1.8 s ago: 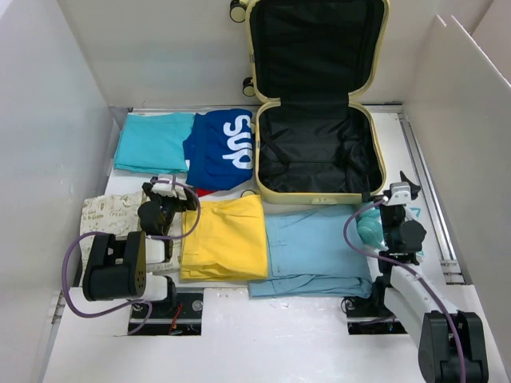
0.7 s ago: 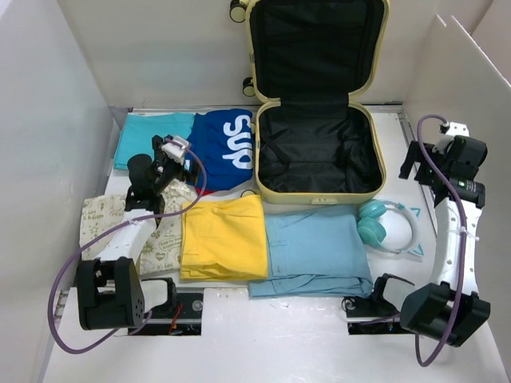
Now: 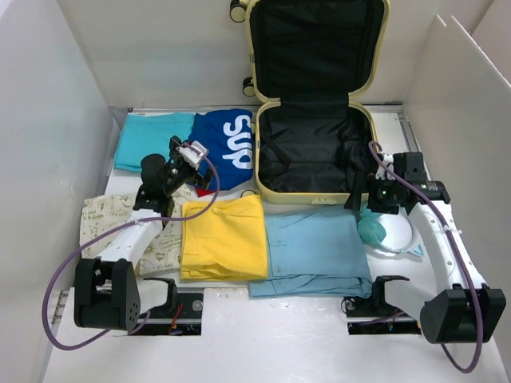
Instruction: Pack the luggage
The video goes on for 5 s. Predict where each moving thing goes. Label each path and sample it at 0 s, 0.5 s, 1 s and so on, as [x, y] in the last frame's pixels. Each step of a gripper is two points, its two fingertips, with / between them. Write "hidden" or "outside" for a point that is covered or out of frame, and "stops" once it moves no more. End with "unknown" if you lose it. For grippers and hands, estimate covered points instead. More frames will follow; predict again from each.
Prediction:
teal cat-ear headphones: [388, 227] [388, 227] [389, 229] [389, 231] [389, 232] [389, 232] [389, 232] [388, 233] [388, 234] [390, 236] [394, 237]
robot's left gripper: [193, 145]/[217, 165] [200, 149]/[224, 169] [216, 158]/[240, 181] [215, 161]/[240, 183] [214, 161]/[239, 183] [212, 159]/[238, 181] [211, 159]/[237, 181] [210, 158]/[236, 180] [210, 158]/[236, 180] [247, 167]/[252, 198] [268, 200]/[265, 210]
robot's right gripper: [345, 207]/[370, 209] [336, 245]/[362, 252] [340, 246]/[367, 254] [332, 250]/[353, 254] [330, 248]/[334, 249] [329, 238]/[334, 238] [328, 221]/[333, 219] [329, 221]/[334, 219] [323, 237]/[327, 234] [335, 236]/[339, 233] [340, 236]/[344, 234]

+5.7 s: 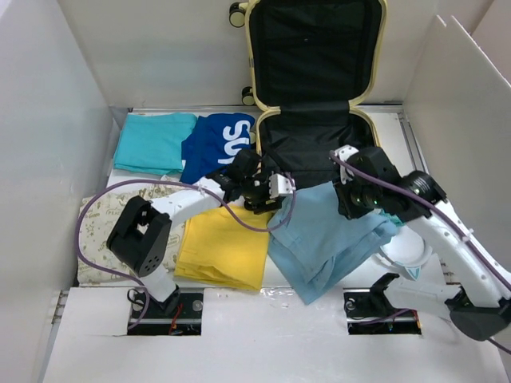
light blue folded trousers: [329, 238] [329, 202] [323, 172] [314, 148] [319, 151] [326, 152] stops
robot's left gripper: [275, 186]/[276, 207] [267, 179]/[270, 201] [266, 177]/[269, 199] [264, 176]/[267, 198] [264, 173]/[267, 199] [269, 171]/[278, 190] [276, 138]/[295, 145] [280, 159]/[304, 161] [291, 161]/[293, 161] [284, 154]/[285, 154] [300, 151]/[302, 175]
robot's right gripper: [341, 208]/[346, 205] [341, 155]/[345, 152] [330, 136]/[333, 134] [337, 124]/[341, 124] [349, 137]/[352, 139] [355, 140]/[359, 143] [351, 141]/[354, 143] stops

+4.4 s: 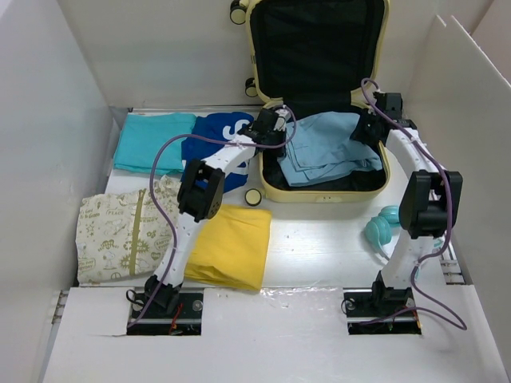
light blue folded trousers: [327, 149] [327, 150] [326, 150] [326, 150] [318, 151] [316, 152] stops
robot's left gripper: [284, 155]/[286, 155] [298, 150]/[302, 174] [304, 157]/[302, 181] [303, 170]/[303, 172] [281, 157]/[281, 159] [285, 158]/[280, 177] [270, 133]/[274, 153] [261, 134]/[269, 152] [224, 134]/[236, 151] [179, 138]/[198, 153] [163, 146]/[187, 155]
robot's right gripper: [353, 137]/[357, 138] [350, 138]/[354, 139] [349, 139]/[353, 140] [349, 139]/[353, 140] [346, 142]/[349, 143] [352, 124]/[374, 123] [347, 125]/[347, 125] [338, 141]/[338, 141] [350, 136]/[350, 136] [347, 133]/[355, 132] [294, 158]/[321, 147]

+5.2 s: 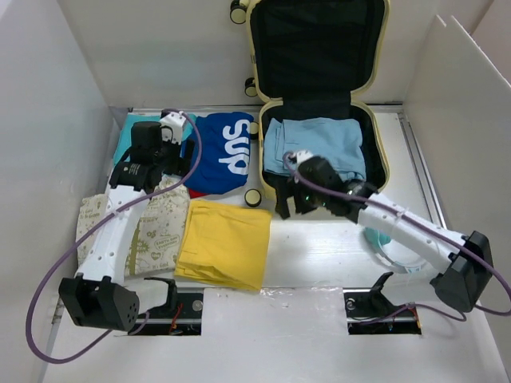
yellow folded trousers: [224, 246] [224, 246] [224, 246] [220, 245] [217, 241] [230, 219] [260, 166] [292, 136] [301, 144] stops
robot's left gripper: [163, 155]/[187, 162] [160, 156]/[186, 163] [163, 157]/[188, 164] [166, 159]/[190, 165] [166, 160]/[191, 166] [159, 159]/[184, 164] [151, 145]/[176, 150] [147, 149]/[171, 153] [149, 149]/[172, 153] [149, 149]/[172, 153] [144, 160]/[167, 165]
robot's right gripper: [277, 209]/[302, 199] [259, 240]/[281, 239] [244, 247]/[262, 250] [244, 248]/[251, 251] [240, 243]/[243, 243] [246, 207]/[249, 204] [283, 147]/[286, 146] [319, 133]/[322, 133] [326, 145]/[329, 145] [333, 131]/[350, 128] [270, 129]/[270, 129]

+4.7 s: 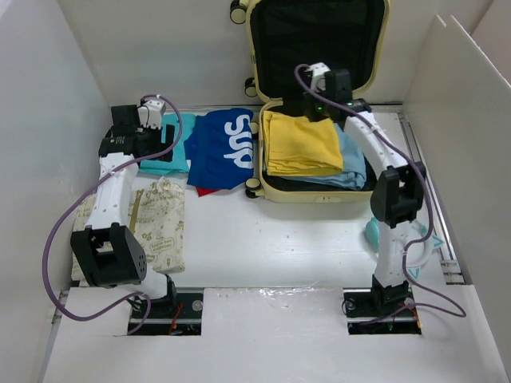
dark blue Sup shirt: [220, 150] [220, 150] [220, 150] [220, 150] [220, 150] [220, 150] [219, 150] [218, 176] [224, 223] [226, 239] [225, 244]
robot's left gripper: [148, 149]/[171, 153] [144, 179]/[169, 187] [140, 190]/[168, 198] [211, 155]/[224, 181] [220, 165]/[227, 190] [221, 173]/[225, 198] [221, 175]/[222, 177] [213, 197]/[214, 201] [227, 259]/[226, 263] [230, 250]/[222, 282] [232, 248]/[222, 281]
robot's right gripper: [306, 114]/[310, 113] [269, 134]/[269, 134] [267, 113]/[287, 106] [273, 164]/[292, 156] [301, 144]/[322, 138] [303, 149]/[325, 143] [308, 149]/[329, 144] [297, 177]/[318, 171] [270, 230]/[288, 224] [254, 242]/[274, 239] [237, 245]/[255, 242]

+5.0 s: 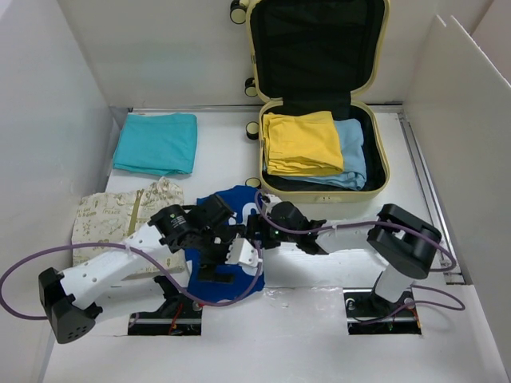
dark blue Sup shirt: [225, 244] [222, 245] [222, 224] [247, 175] [280, 152] [302, 151] stops
robot's left gripper: [232, 248]/[222, 281] [224, 216]/[232, 248] [185, 183]/[213, 200] [174, 176]/[205, 190] [175, 174]/[205, 188] [176, 173]/[205, 188] [176, 170]/[205, 185] [162, 168]/[192, 181] [143, 180]/[173, 190] [169, 145]/[192, 159] [179, 151]/[194, 161]
robot's right gripper: [237, 245]/[255, 242] [241, 244]/[243, 244] [228, 215]/[231, 213] [245, 156]/[247, 155] [303, 145]/[305, 145] [324, 159]/[326, 159] [323, 145]/[341, 144] [317, 119]/[328, 115] [298, 142]/[298, 142] [299, 120]/[313, 114] [298, 122]/[314, 115]

